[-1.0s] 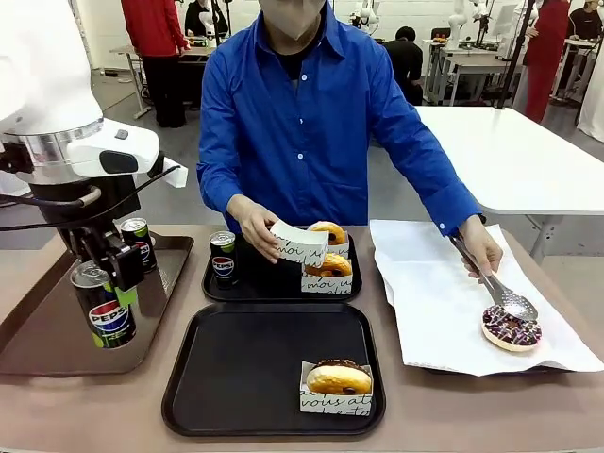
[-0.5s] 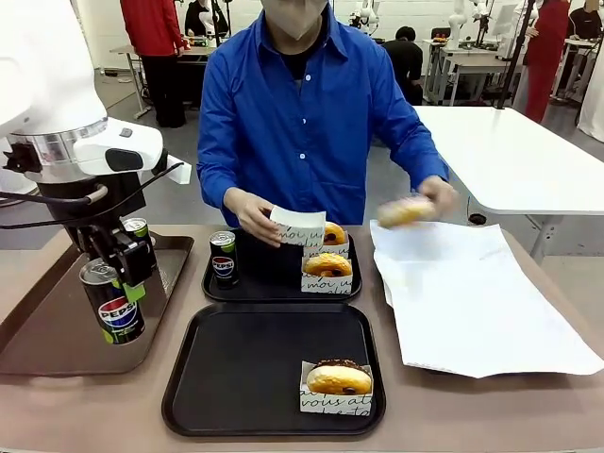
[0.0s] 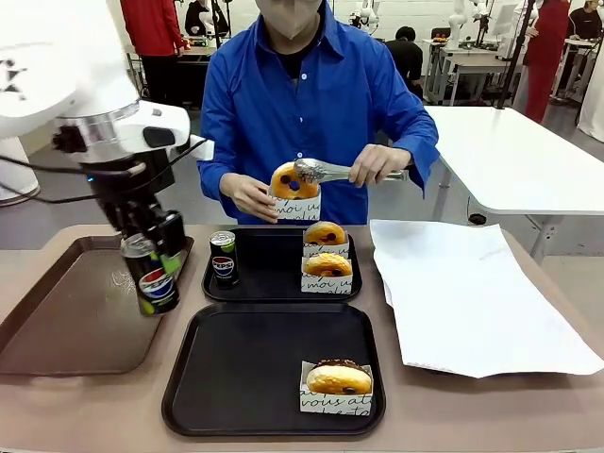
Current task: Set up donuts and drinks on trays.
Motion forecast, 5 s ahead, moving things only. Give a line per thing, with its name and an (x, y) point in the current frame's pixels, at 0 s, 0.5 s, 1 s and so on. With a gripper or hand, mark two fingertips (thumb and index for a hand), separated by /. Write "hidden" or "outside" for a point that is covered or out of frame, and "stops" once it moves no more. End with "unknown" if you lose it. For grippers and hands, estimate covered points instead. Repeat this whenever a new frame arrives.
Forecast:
black Pepsi can: (150, 275) (171, 283) (192, 291) (72, 311) (146, 286) (205, 292) (231, 299) (233, 305) stops
chocolate sprinkled donut: (294, 184) (311, 249) (327, 313) (324, 323) stops
white printed paper box: (294, 203) (312, 265) (330, 327) (327, 332) stops
metal tongs: (347, 172) (387, 163) (428, 155) (423, 155) (386, 169) (366, 166) (360, 164) (370, 169) (378, 174) (381, 176) (383, 176)
hand on the left: (273, 190)/(277, 204) (290, 244)/(292, 265) (308, 299)/(307, 326) (300, 285)/(284, 314) (220, 224)/(211, 234) outside outside outside outside outside outside
hand on the right: (357, 166)/(350, 181) (389, 157)/(390, 174) (422, 148)/(429, 166) (418, 148)/(423, 167) (376, 164)/(381, 182) (357, 160)/(364, 177) (352, 159)/(358, 176) (361, 163)/(369, 182) (369, 168)/(377, 186) stops
robot's left gripper: (169, 273)/(146, 260) (226, 258)/(202, 248) (219, 287)/(197, 275) (96, 303)/(77, 288) (156, 281)/(134, 269) (238, 283)/(216, 273) (250, 294)/(228, 284) (253, 303)/(225, 290) (258, 290)/(221, 274) (226, 289)/(185, 271) (210, 296)/(166, 279)

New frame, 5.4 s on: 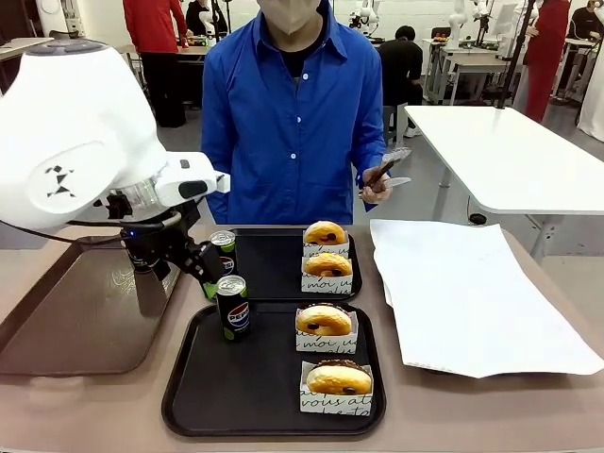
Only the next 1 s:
robot's left gripper: (212, 293)/(168, 276) (149, 205)/(112, 227) (67, 186)/(58, 232)

